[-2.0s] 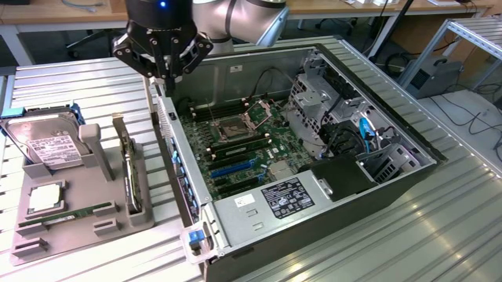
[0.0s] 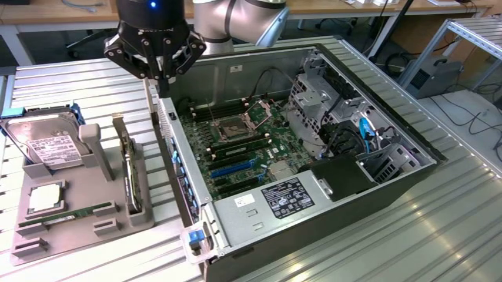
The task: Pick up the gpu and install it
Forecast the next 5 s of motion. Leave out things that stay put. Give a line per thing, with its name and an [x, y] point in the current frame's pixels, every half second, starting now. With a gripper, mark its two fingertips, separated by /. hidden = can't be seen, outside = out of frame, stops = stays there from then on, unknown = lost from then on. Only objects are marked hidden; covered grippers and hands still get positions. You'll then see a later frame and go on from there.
gripper: [165, 94]/[165, 94] [162, 94]/[162, 94] [160, 95]/[160, 95] [158, 95]/[158, 95] [157, 95]/[157, 95] [156, 96]/[155, 96] [154, 96]/[153, 96] [152, 96]/[152, 96] stops

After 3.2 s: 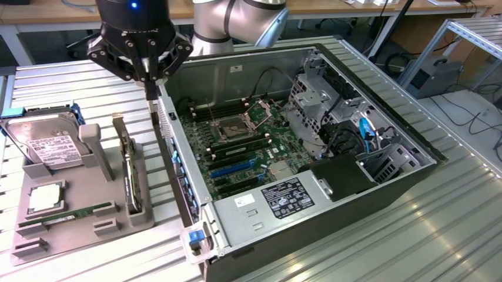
gripper: [153, 96]/[153, 96] [152, 96]/[151, 96] [150, 96]/[150, 96] [149, 97]/[149, 97] [148, 97]/[148, 97] [147, 97]/[147, 97] [146, 97]/[146, 97] [145, 97]/[145, 97] [143, 98]/[143, 98] stops

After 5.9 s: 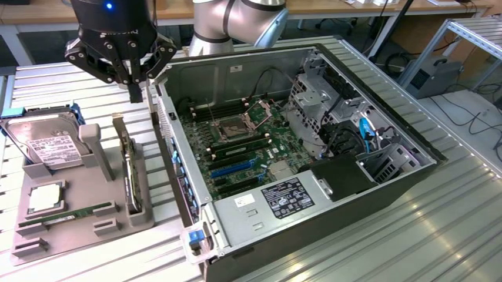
gripper: [138, 99]/[137, 99] [137, 99]/[136, 99] [136, 99]/[135, 99] [135, 99]/[134, 99] [133, 100]/[132, 100] [125, 101]/[125, 101] [118, 102]/[118, 102] [114, 103]/[114, 103] [112, 103]/[112, 103] stops

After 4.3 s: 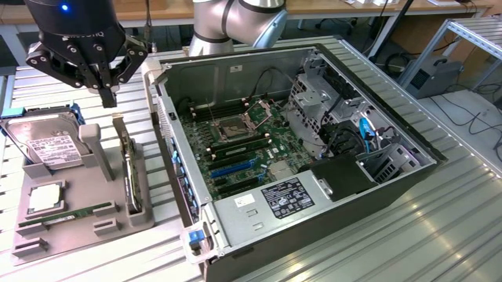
gripper: [112, 104]/[111, 104] [110, 104]/[110, 104] [108, 104]/[108, 104] [107, 104]/[106, 105] [106, 105]/[105, 105] [104, 105]/[104, 105] [103, 105]/[102, 105] [101, 106]/[100, 106] stops

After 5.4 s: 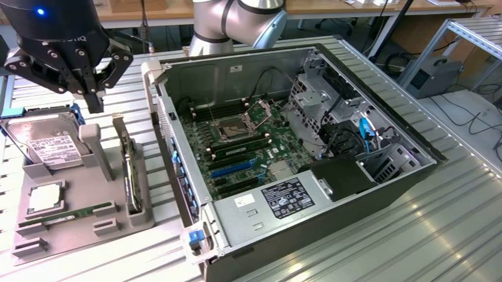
gripper: [99, 109]/[98, 109] [99, 111]/[98, 111] [99, 113]/[99, 113] [99, 115]/[99, 115] [100, 117]/[99, 117] [100, 119]/[99, 119] [100, 120]/[100, 120] [100, 122]/[100, 122] stops

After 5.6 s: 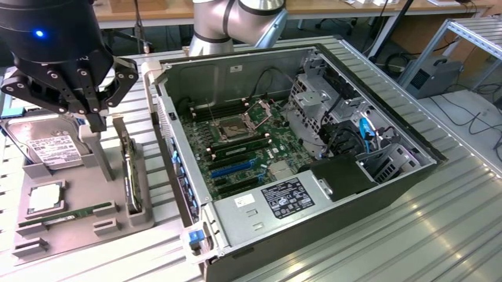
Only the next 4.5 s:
gripper: [101, 127]/[101, 127] [101, 128]/[101, 128] [101, 129]/[101, 129] [102, 130]/[101, 130] [102, 131]/[101, 131] [102, 133]/[101, 133] [102, 134]/[102, 134] [102, 135]/[102, 136] [103, 138]/[102, 138] [103, 140]/[102, 140]

